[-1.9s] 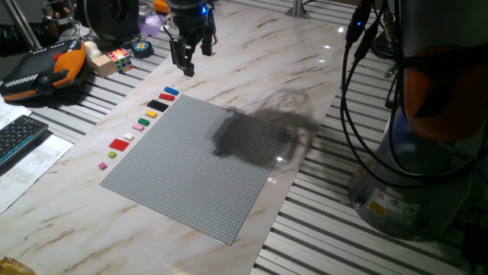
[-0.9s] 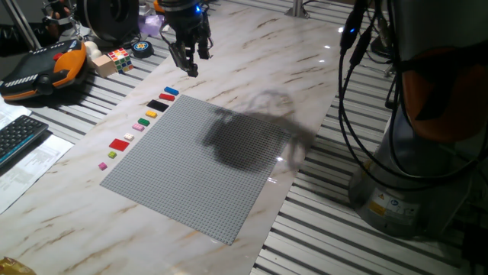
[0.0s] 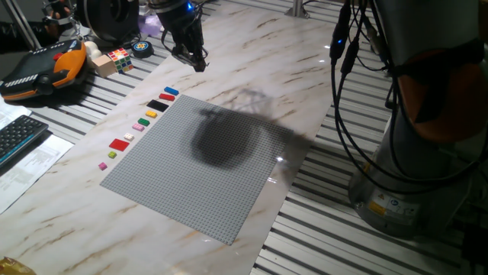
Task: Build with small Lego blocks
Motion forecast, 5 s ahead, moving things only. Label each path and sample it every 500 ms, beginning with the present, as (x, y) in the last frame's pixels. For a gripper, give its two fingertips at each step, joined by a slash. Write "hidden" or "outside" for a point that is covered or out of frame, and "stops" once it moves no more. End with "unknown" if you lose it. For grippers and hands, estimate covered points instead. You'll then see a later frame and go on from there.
gripper: (200, 67)/(200, 67) (200, 67)/(200, 67) (200, 68)/(200, 68) (200, 68)/(200, 68) (199, 67)/(199, 67) (192, 63)/(192, 63) (187, 56)/(187, 56) (184, 54)/(185, 54) (184, 55)/(184, 55) (179, 64)/(182, 61) (173, 72)/(179, 65)

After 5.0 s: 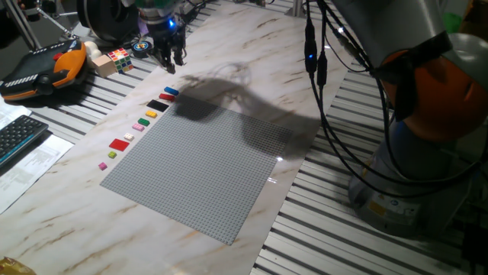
gripper: (173, 72)/(179, 65) (168, 75)/(175, 68) (165, 74)/(172, 67) (165, 74)/(172, 67) (163, 77)/(172, 69) (164, 82)/(172, 74) (166, 88)/(175, 79) (168, 89)/(176, 81) stops

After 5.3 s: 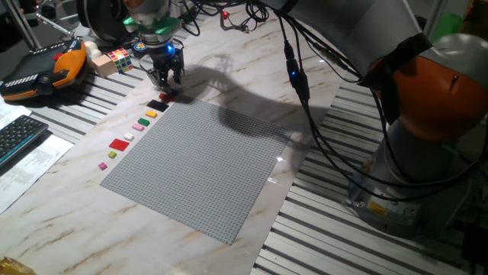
gripper: (169, 92)/(178, 83) (169, 93)/(177, 84) (169, 96)/(177, 88) (168, 95)/(177, 87) (170, 95)/(176, 89) (172, 94)/(175, 91) (172, 88)/(175, 85) (174, 88)/(178, 85) (174, 88)/(178, 85) (174, 89)/(177, 86) (170, 102)/(174, 99)

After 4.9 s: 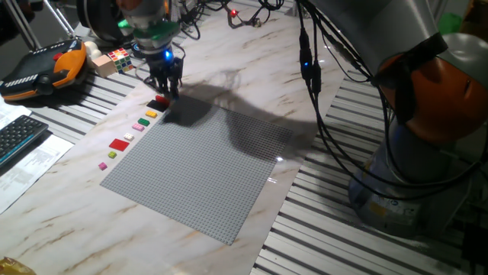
blue Lego brick: (172, 95) (166, 114) (167, 121) (169, 126) stops
gripper: (171, 98)/(174, 95) (167, 115)/(171, 112) (164, 126)/(167, 122) (166, 129)/(170, 126) (166, 130)/(170, 126) stops

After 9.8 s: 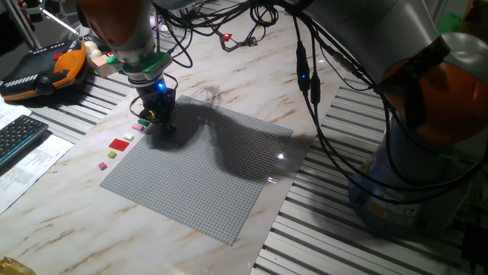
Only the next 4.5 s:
gripper: (167, 129)/(168, 129) (167, 128)/(167, 128) (166, 127)/(166, 127) (168, 129)/(168, 129) (168, 129)/(168, 129) (169, 129)/(170, 129) (170, 129)/(170, 129) (163, 123)/(166, 121) (155, 112)/(162, 106) (155, 100)/(161, 95)

